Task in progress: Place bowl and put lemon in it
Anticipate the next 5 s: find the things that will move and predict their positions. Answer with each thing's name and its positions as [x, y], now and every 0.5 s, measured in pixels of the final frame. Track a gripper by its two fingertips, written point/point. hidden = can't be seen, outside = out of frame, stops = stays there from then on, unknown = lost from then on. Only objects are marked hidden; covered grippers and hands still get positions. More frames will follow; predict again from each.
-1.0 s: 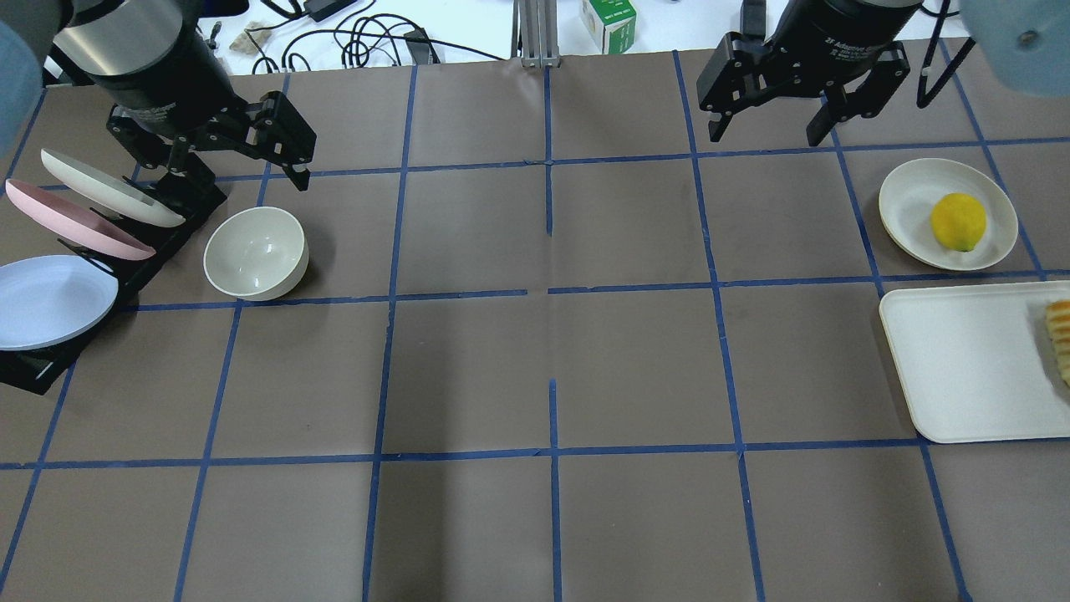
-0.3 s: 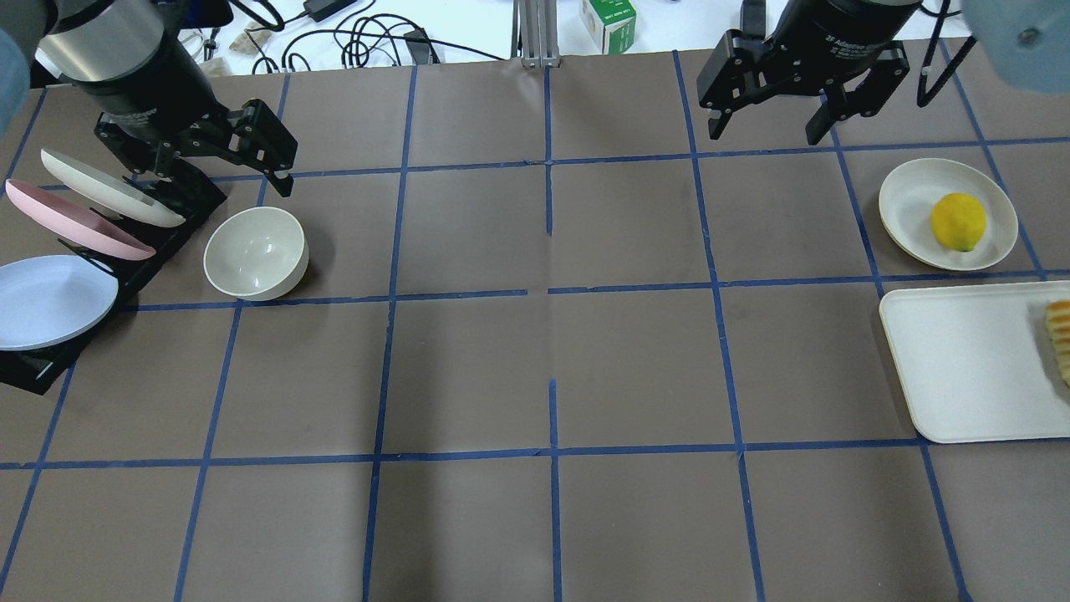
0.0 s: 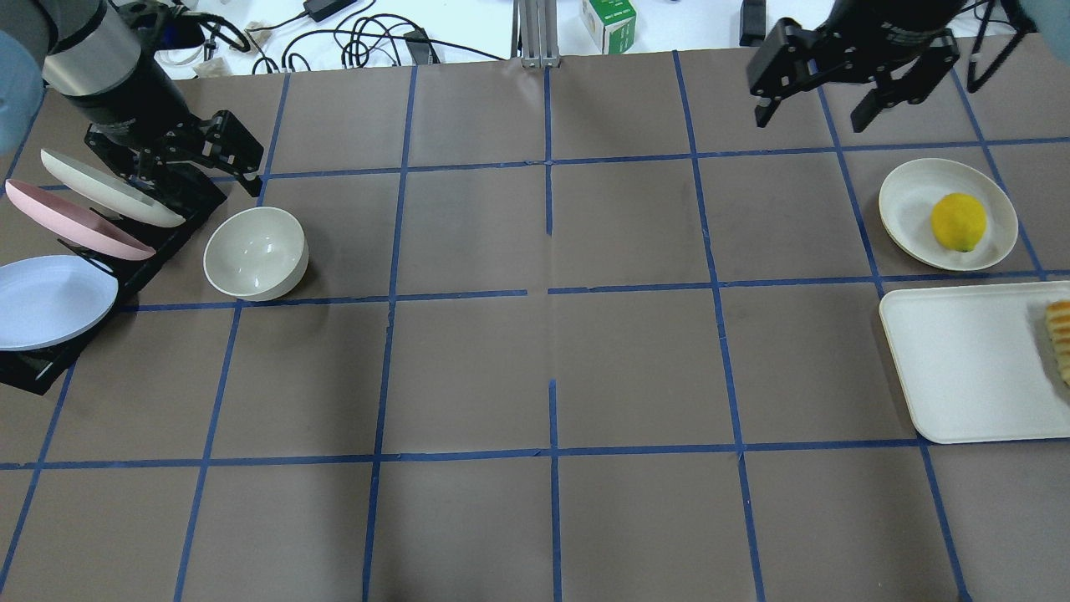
white bowl: [256, 254] [256, 254] [256, 254] [256, 254] [261, 254] [260, 250] [267, 237] [409, 216] [527, 228] [555, 251] [555, 261]
yellow lemon: [958, 221] [958, 221] [958, 221] [958, 221] [958, 221] [959, 222] [968, 214] [1029, 171] [1056, 170] [956, 188] [803, 190]
robot's left gripper: [184, 193]/[258, 190] [175, 233]/[236, 231] [180, 257]/[236, 255] [198, 263]/[247, 259] [225, 265]/[232, 265] [224, 259]/[224, 259] [228, 246]/[228, 246] [368, 225]/[368, 225] [481, 240]/[481, 240] [509, 261]/[509, 261] [458, 237]/[498, 230]
robot's right gripper: [762, 121]/[850, 127] [978, 124]/[1060, 131] [1008, 141]/outside [963, 173]/[1022, 171] [940, 211]/[994, 207] [933, 226]/[984, 222] [942, 220]/[976, 217] [1001, 175]/[1042, 171] [1032, 174]/outside [921, 199]/[973, 200] [756, 192]/[807, 196]

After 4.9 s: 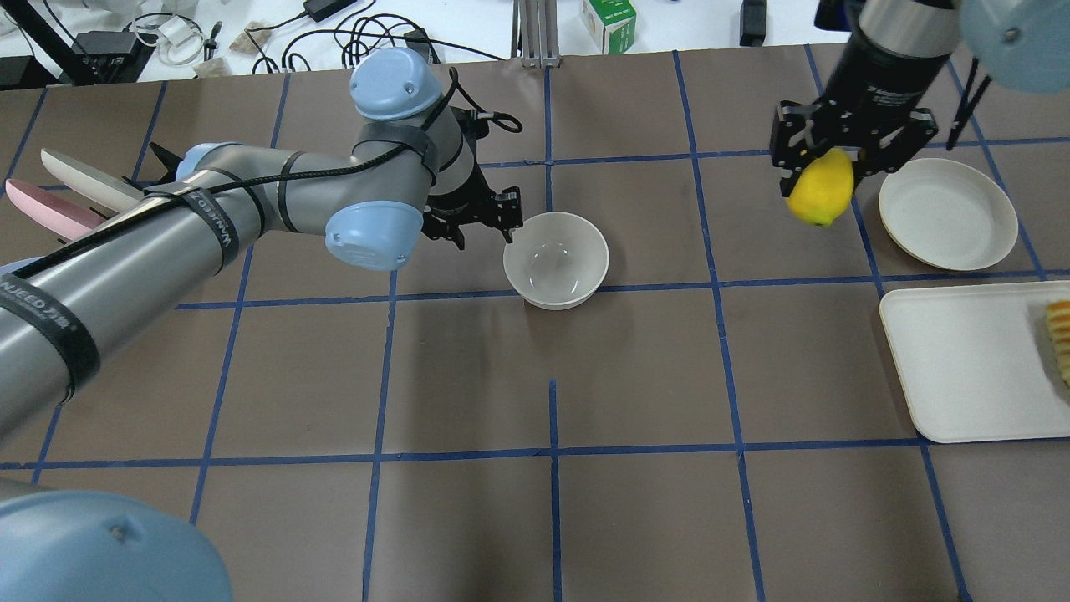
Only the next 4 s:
yellow lemon: [821, 186] [725, 210] [628, 233] [557, 256] [556, 269] stops
robot's left gripper: [474, 245]/[504, 241] [365, 211]/[429, 204] [224, 196]/[306, 191] [205, 185]/[292, 178] [208, 183]/[295, 175] stops
robot's right gripper: [786, 192]/[838, 196] [634, 195]/[683, 199] [544, 232]/[586, 231] [535, 265]/[573, 264] [536, 277]/[573, 274] [524, 261]/[583, 257] [538, 226]/[613, 224] [604, 216]/[695, 216] [725, 166]/[820, 167]

